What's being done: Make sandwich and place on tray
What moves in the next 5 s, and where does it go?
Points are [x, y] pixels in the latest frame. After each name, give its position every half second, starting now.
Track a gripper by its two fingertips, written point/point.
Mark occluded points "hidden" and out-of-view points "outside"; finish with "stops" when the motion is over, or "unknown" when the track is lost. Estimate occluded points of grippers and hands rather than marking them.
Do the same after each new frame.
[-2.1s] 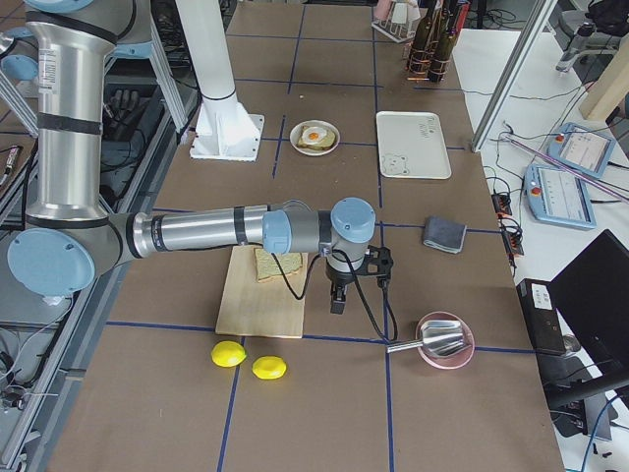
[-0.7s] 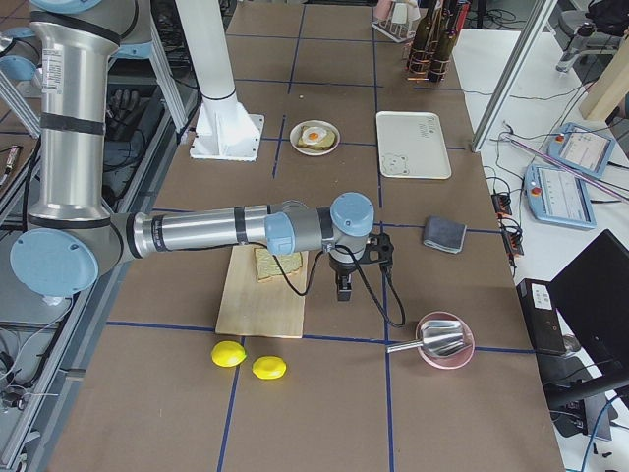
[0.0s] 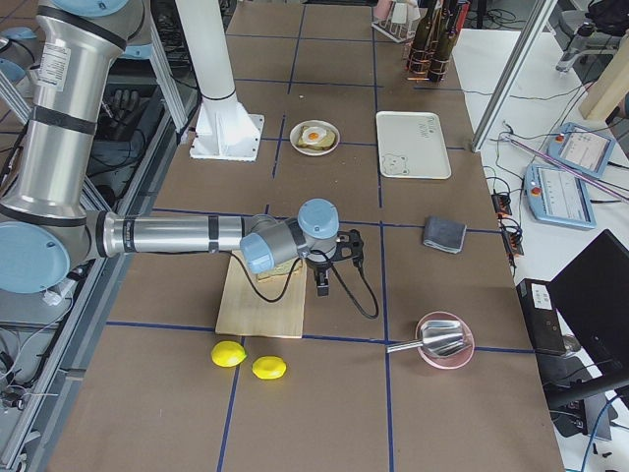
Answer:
plain bread slice: [278, 263] [278, 263] [278, 263] [278, 263] [278, 261] [282, 250] [295, 215] [308, 180] [317, 154] hidden hidden
robot's right gripper: [318, 259]/[321, 289] [299, 254]/[300, 281] [290, 254]/[290, 277] [284, 264]/[286, 284] [285, 266]/[285, 278] [284, 270]/[284, 272] [282, 255]/[282, 258] [302, 207]/[302, 209] [325, 149]/[325, 150] [326, 133]/[326, 134] [321, 135]/[321, 136]

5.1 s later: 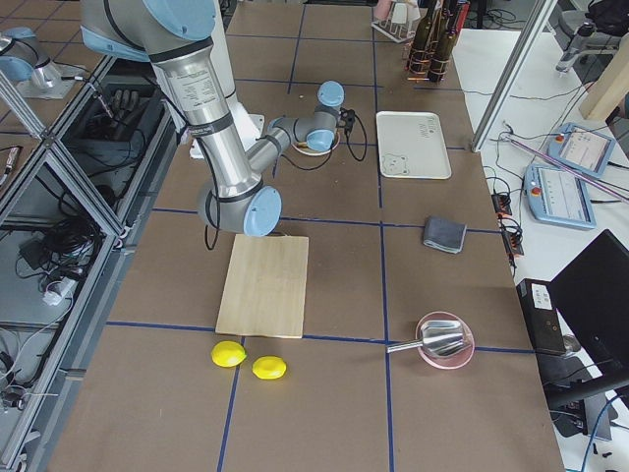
robot's left gripper: outside outside outside [350, 36]/[347, 37] [328, 87]/[325, 89] [319, 110]/[317, 113] [320, 115]/[319, 117] [319, 117]/[318, 119] [317, 120]/[317, 122] [317, 123]/[316, 125] [315, 125]/[315, 126]
robot's right gripper: [320, 135]/[320, 136] [319, 136]/[319, 138] [323, 126]/[319, 145] [343, 132]/[336, 155] [350, 169]/[346, 193] [348, 183]/[345, 208] [347, 185]/[344, 210] stops

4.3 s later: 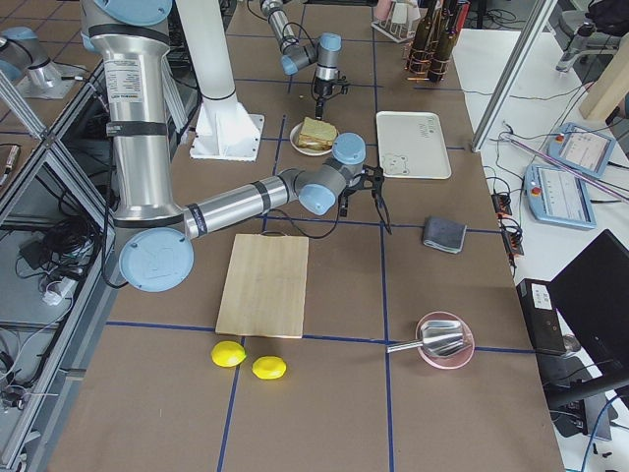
plain bread slice: [317, 132] [322, 129] [327, 127] [331, 124] [357, 127] [383, 130] [410, 132] stops
white plate with egg toast: [314, 138] [319, 136] [323, 134] [327, 132] [353, 135] [380, 138] [407, 141] stops
robot's left gripper: [317, 122]/[316, 124] [316, 125]/[315, 126] [314, 124]/[314, 125] [319, 119]/[319, 119] [349, 124]/[350, 124] [383, 128]/[384, 128] [391, 128]/[391, 128] [389, 128]/[394, 129] [385, 113]/[389, 114] [369, 70]/[370, 72] [374, 9]/[371, 14]
robot's right gripper: [346, 187]/[343, 212] [345, 187]/[342, 212] [344, 186]/[341, 212] [343, 186]/[339, 211] [341, 187]/[337, 213] [339, 186]/[335, 212] [337, 185]/[334, 211] [337, 185]/[334, 211] [341, 188]/[337, 215] [349, 213]/[347, 241] [352, 249]/[355, 279]

